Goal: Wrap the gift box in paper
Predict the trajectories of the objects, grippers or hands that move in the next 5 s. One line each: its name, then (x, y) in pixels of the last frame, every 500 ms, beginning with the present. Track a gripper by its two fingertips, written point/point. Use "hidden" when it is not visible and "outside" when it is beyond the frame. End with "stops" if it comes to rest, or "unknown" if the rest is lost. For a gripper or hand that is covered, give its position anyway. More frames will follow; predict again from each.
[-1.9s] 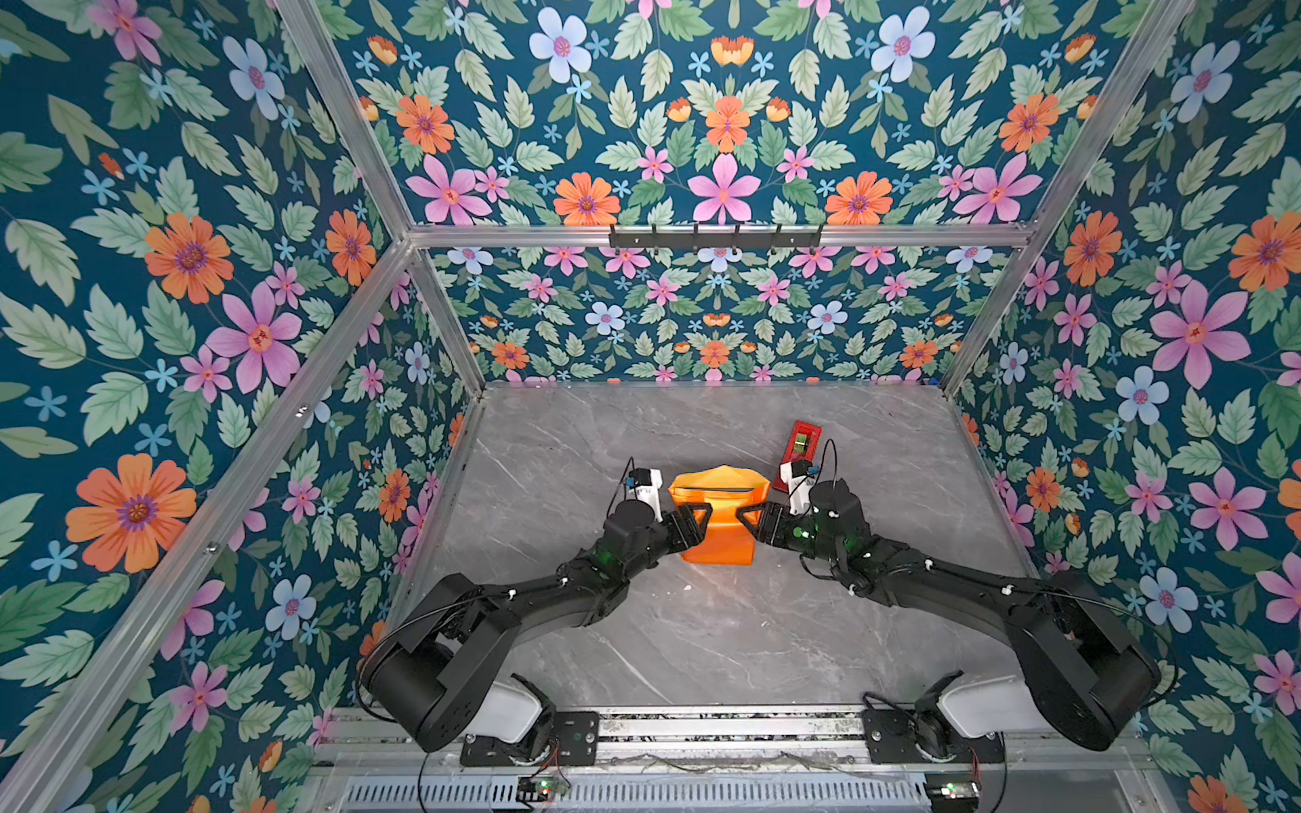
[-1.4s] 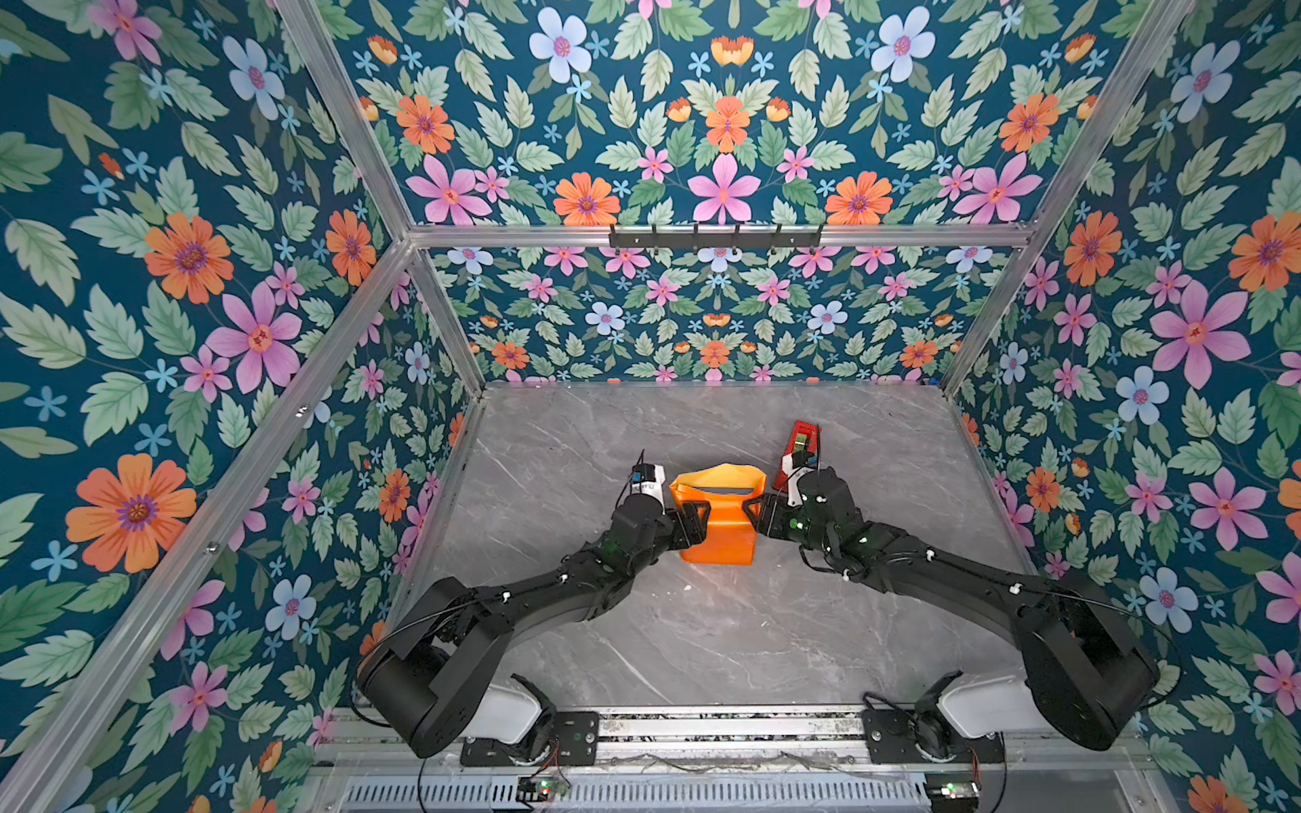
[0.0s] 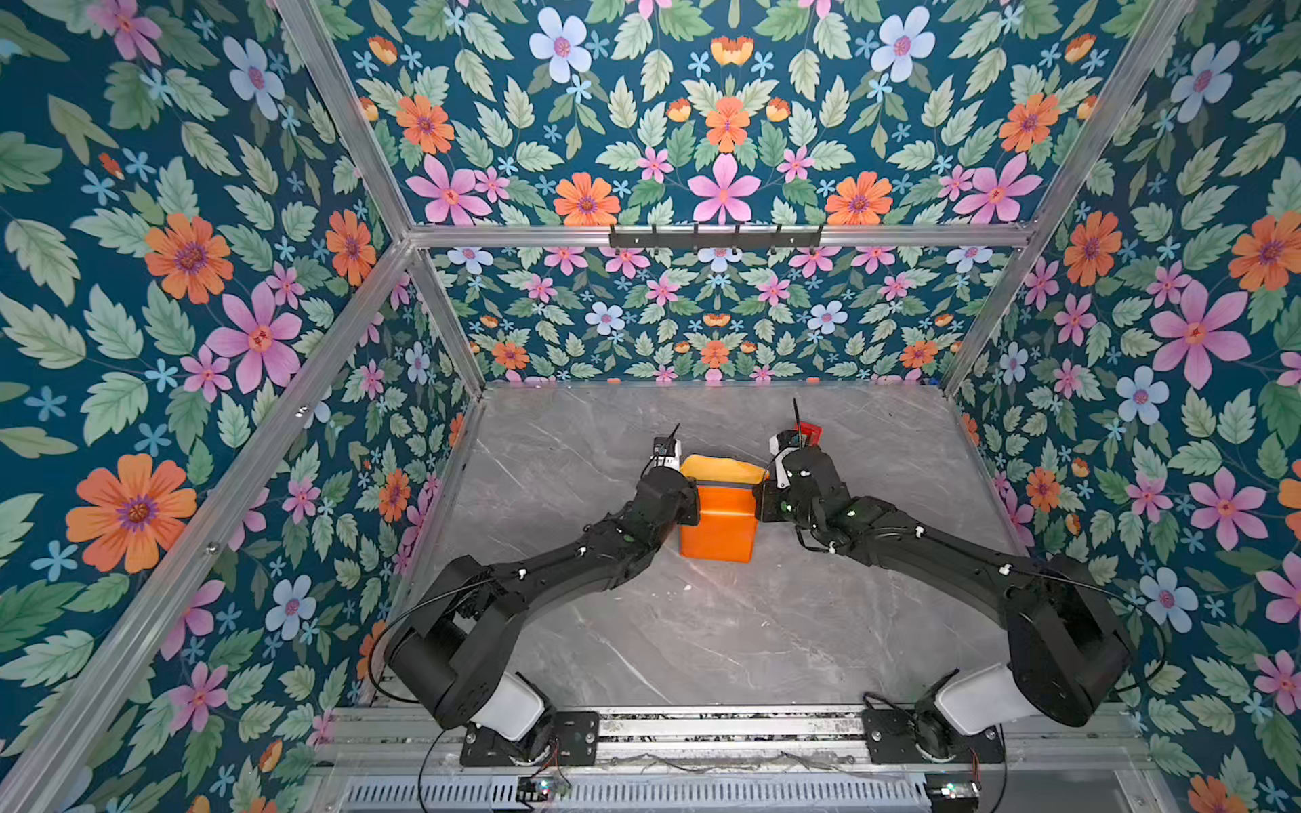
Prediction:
robot's left gripper: (677, 479)/(693, 480) (686, 476)/(689, 476) (676, 473)/(688, 474) (684, 476)/(685, 476) (682, 475)/(683, 475) (680, 476)/(681, 476) (678, 478)/(681, 478) (677, 479)/(681, 479) (676, 478)/(684, 479) (662, 469)/(697, 472) (630, 477)/(664, 472)

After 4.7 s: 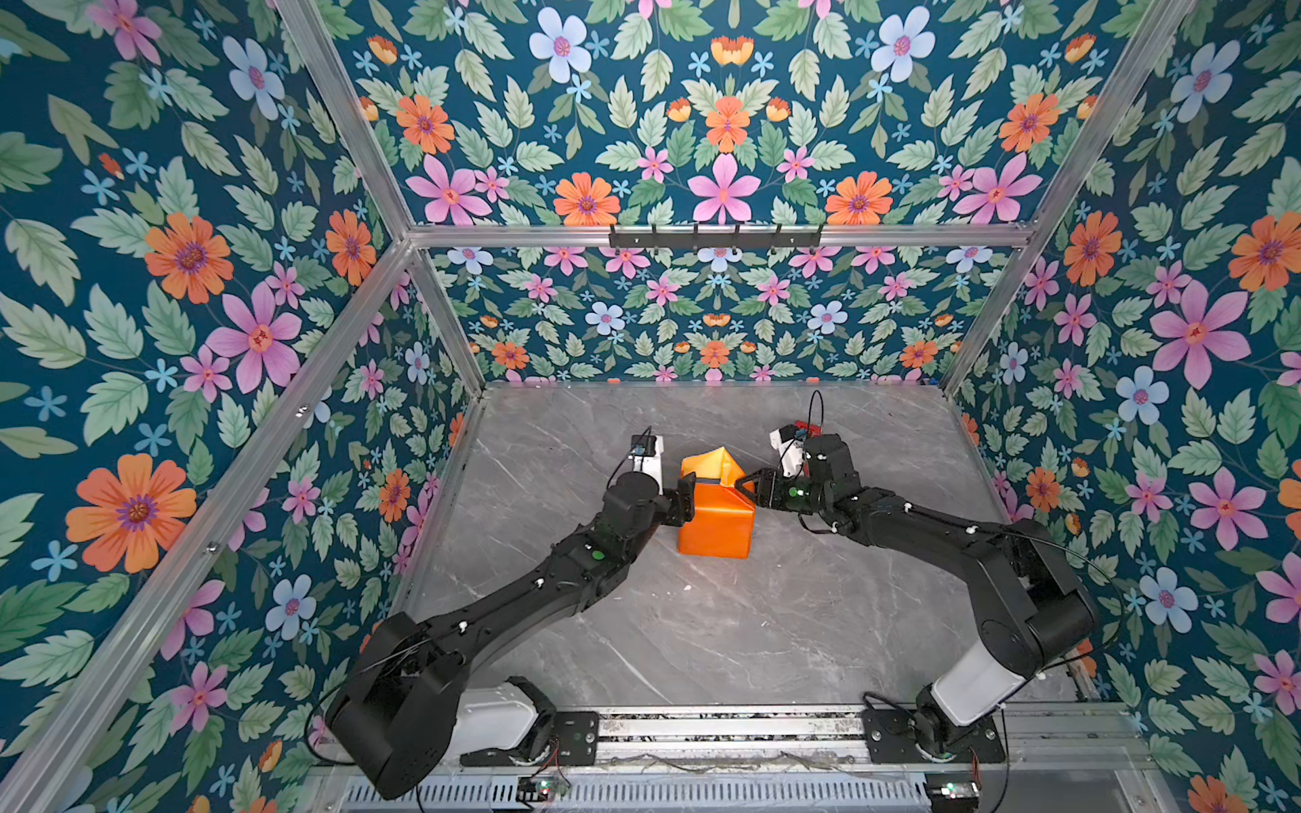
robot's left gripper: (654, 470)/(691, 474) (640, 483)/(674, 478) (660, 488)/(691, 485) (667, 484)/(698, 482) (665, 484)/(697, 484) (664, 482)/(699, 485) (666, 475)/(701, 480) (652, 469)/(688, 476) (622, 470)/(656, 468) (649, 507)/(678, 507) (646, 504)/(679, 508)
robot's right gripper: (739, 488)/(753, 491) (740, 489)/(754, 492) (739, 489)/(754, 492) (738, 489)/(753, 491) (735, 488)/(756, 486) (726, 489)/(740, 484) (725, 489)/(728, 486) stops

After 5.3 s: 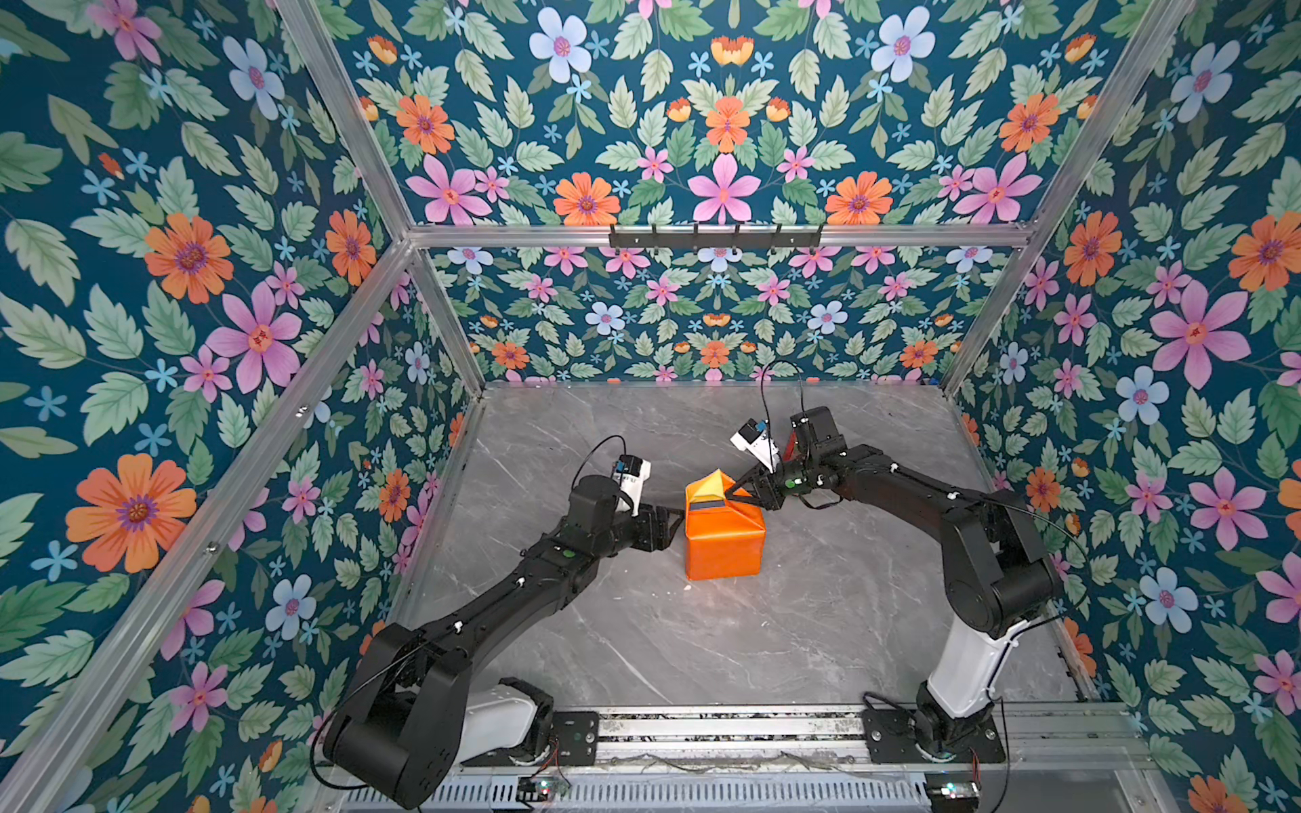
robot's left gripper: (653, 507)/(683, 513) (667, 497)/(697, 504) (675, 487)/(704, 499) (687, 483)/(710, 500) (703, 486)/(713, 497) (710, 492)/(711, 494) (710, 493)/(711, 493) (710, 493)/(711, 494) (715, 483)/(720, 489) (721, 473)/(725, 478) (725, 475)/(725, 475)

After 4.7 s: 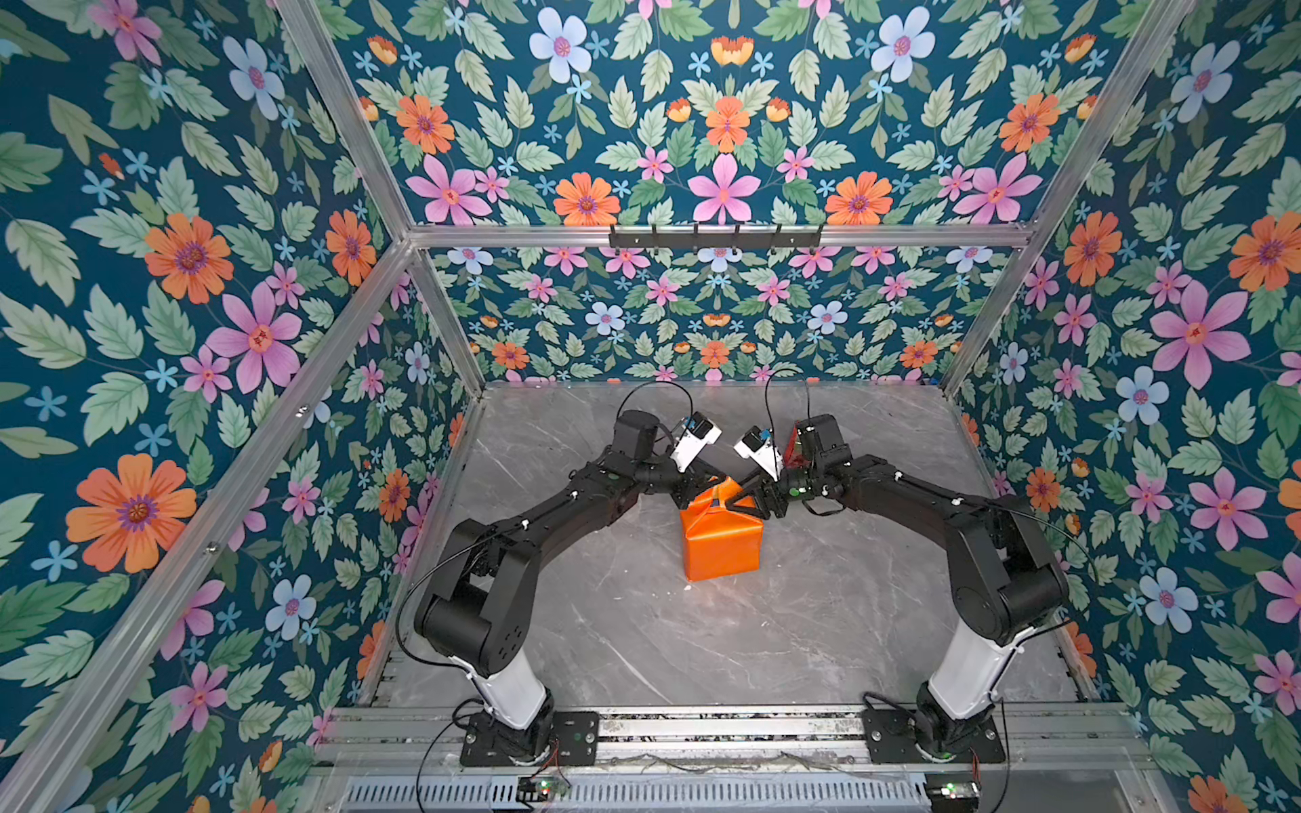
robot's left gripper: (725, 474)/(726, 475) (725, 476)/(725, 476) (724, 477)/(724, 478) (727, 483)/(728, 484) (732, 508)/(732, 509) (728, 518)/(731, 522) (726, 524)/(732, 534) (724, 522)/(735, 540) (715, 515)/(734, 539) (682, 503)/(716, 517) (682, 511)/(716, 525)
robot's right gripper: (728, 504)/(735, 490) (727, 503)/(737, 486) (730, 500)/(742, 485) (737, 511)/(750, 500) (738, 511)/(753, 503) (738, 511)/(753, 503) (743, 506)/(762, 498) (724, 501)/(745, 501) (728, 514)/(747, 514) stops

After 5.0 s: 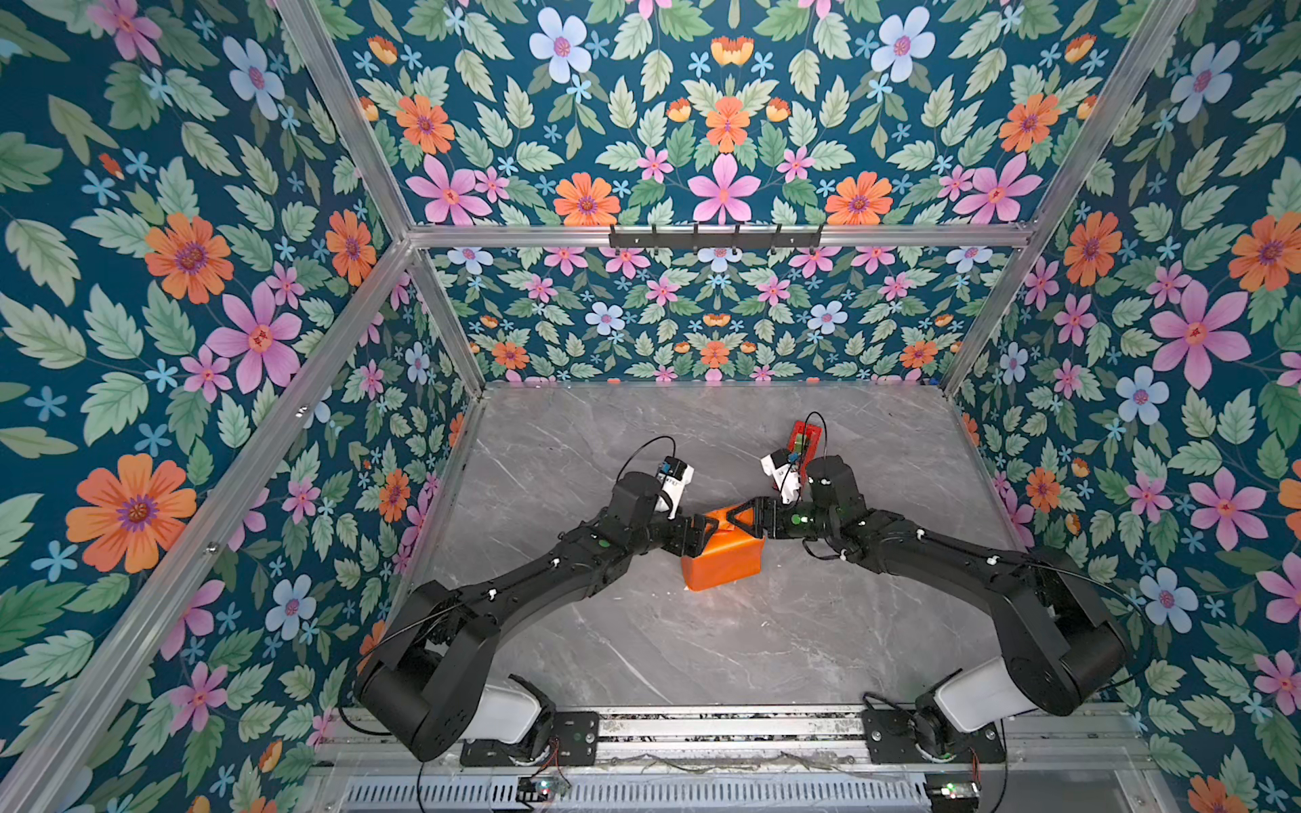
robot's right gripper: (728, 516)/(748, 516) (730, 531)/(753, 532) (732, 534)/(754, 535) (729, 528)/(752, 535) (724, 527)/(752, 536) (727, 547)/(761, 547) (766, 505)/(799, 513) (803, 458)/(819, 475) (794, 453)/(805, 466) (790, 459)/(795, 467) (790, 460)/(791, 462)

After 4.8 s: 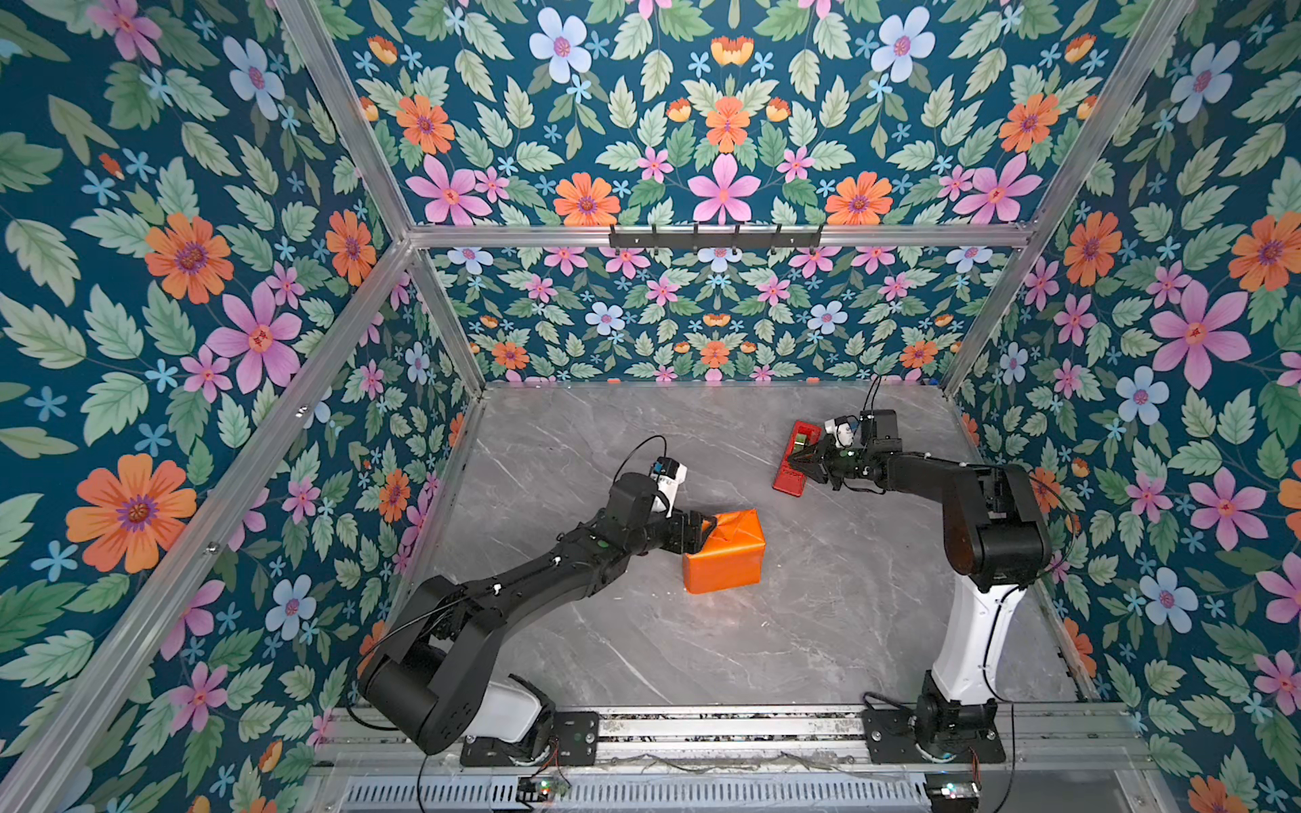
robot's right gripper: (789, 459)/(792, 463) (790, 459)/(790, 460) (788, 451)/(788, 452) (779, 474)/(779, 474) (786, 490)/(787, 491) (795, 501)/(795, 502) (756, 509)/(757, 509) (720, 529)/(720, 529) stops

